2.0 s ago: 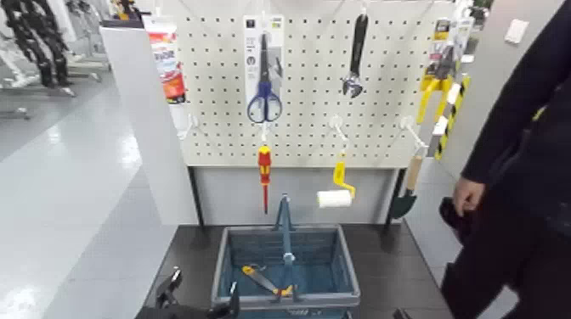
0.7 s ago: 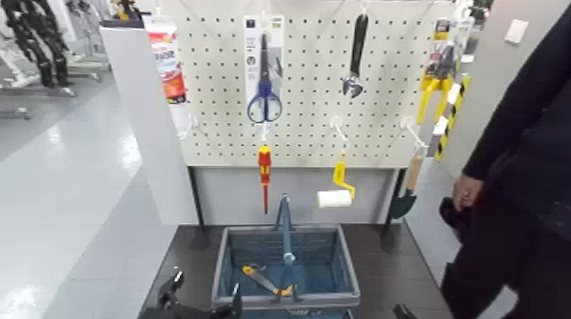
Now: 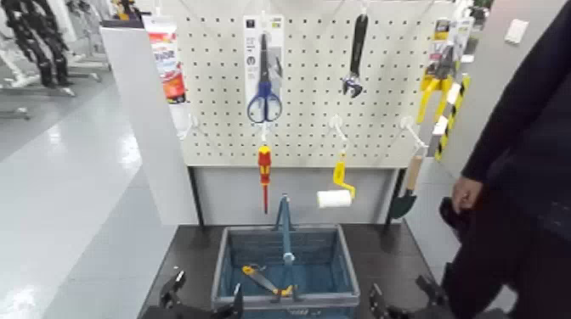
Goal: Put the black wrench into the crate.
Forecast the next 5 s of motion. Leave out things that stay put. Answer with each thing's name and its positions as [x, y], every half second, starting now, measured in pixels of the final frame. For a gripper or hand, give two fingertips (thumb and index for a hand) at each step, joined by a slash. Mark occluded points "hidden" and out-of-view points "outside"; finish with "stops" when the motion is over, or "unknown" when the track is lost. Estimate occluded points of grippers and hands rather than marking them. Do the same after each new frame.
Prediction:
robot's left gripper: [185, 278]/[240, 289] [188, 275]/[243, 287] [192, 272]/[246, 285] [196, 269]/[249, 283] [201, 266]/[254, 281] [205, 262]/[258, 277] [209, 259]/[261, 275] stops
robot's right gripper: [373, 291]/[420, 279] [384, 252]/[430, 242] [380, 216]/[425, 205] [376, 184]/[419, 172] [367, 149]/[409, 137] [360, 113]/[401, 99] [350, 86]/[387, 72] [342, 69]/[371, 56] [338, 64]/[355, 57] [344, 60]/[345, 60] [344, 56]/[345, 56]

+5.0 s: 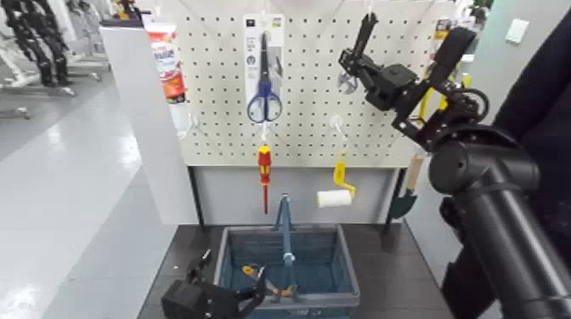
black adjustable wrench: [357, 54] [362, 33] [364, 29] [348, 72] [339, 119] [330, 166] [324, 198] [320, 221] [318, 238] [310, 281] hidden
human hand on the left: outside [467, 209]/[460, 214] [467, 209]/[460, 214] outside outside [467, 209]/[459, 215] [467, 210]/[460, 215] [469, 211]/[461, 215] [471, 212]/[463, 217] [477, 216]/[469, 221] [483, 213]/[473, 219]
robot's right gripper: [344, 56]/[345, 56] [350, 31]/[350, 30] [351, 29]/[352, 28] [334, 74]/[335, 73] [325, 126]/[326, 126] [317, 170]/[318, 170] [311, 204]/[312, 203] [308, 227]/[308, 226] [309, 242]/[309, 241] [305, 248]/[319, 240] [310, 249]/[339, 233]

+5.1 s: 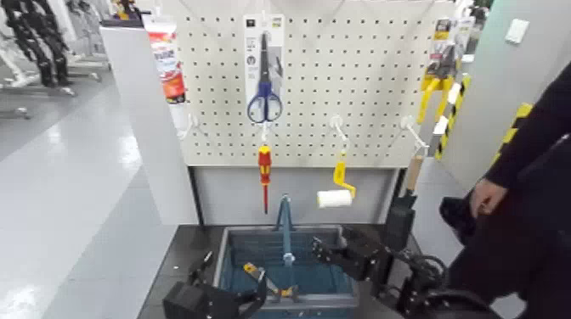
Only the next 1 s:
human hand on the left: [484, 212]/[474, 218] [461, 211]/[455, 218] [459, 205]/[454, 211]
human hand on the right: outside [526, 274]/[519, 281] [394, 265]/[386, 272]
robot's left gripper: [213, 259]/[264, 277] [211, 261]/[262, 278] [202, 266]/[254, 282]
robot's right gripper: [313, 247]/[344, 232] [339, 264]/[381, 252] [356, 307]/[408, 300]

